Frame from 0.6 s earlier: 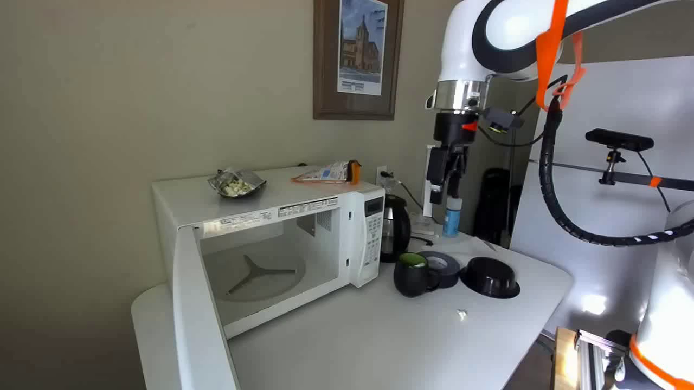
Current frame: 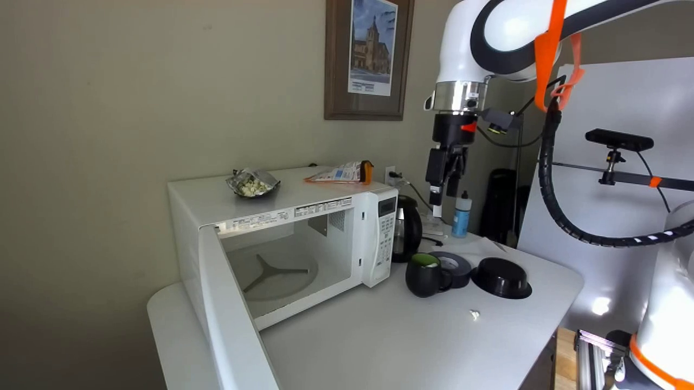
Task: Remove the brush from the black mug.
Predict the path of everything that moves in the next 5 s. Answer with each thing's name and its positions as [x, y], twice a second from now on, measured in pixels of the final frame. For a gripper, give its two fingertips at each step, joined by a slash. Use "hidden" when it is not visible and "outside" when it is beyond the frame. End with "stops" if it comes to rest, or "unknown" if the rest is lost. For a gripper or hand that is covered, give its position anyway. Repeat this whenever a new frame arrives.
gripper: [451, 197]/[436, 205] [451, 196]/[436, 205] [459, 179]/[450, 186] [460, 197]/[450, 205] [462, 208]/[459, 217] [465, 229]/[463, 241] [460, 230]/[458, 242] [448, 236]/[448, 246] [444, 247]/[440, 256] [437, 256]/[433, 263] [430, 258]/[427, 264]

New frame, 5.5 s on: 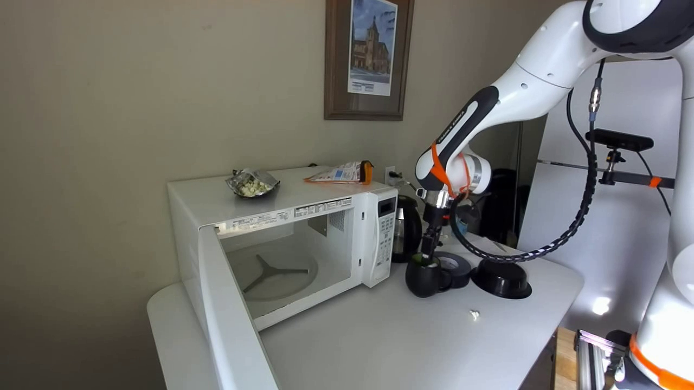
green and white brush: hidden hidden hidden [425, 269] [426, 255] [434, 251] [442, 268] [441, 294] [450, 314] [457, 318] [458, 317]
gripper: [429, 260]/[425, 265] [429, 266]/[426, 272] [432, 270]/[430, 272] [428, 263]/[427, 265] [430, 248]/[429, 249] [440, 239]/[440, 241] [446, 255]/[448, 257] [444, 283]/[448, 286] [436, 298]/[445, 304] [427, 284]/[446, 298] [436, 256]/[442, 273]

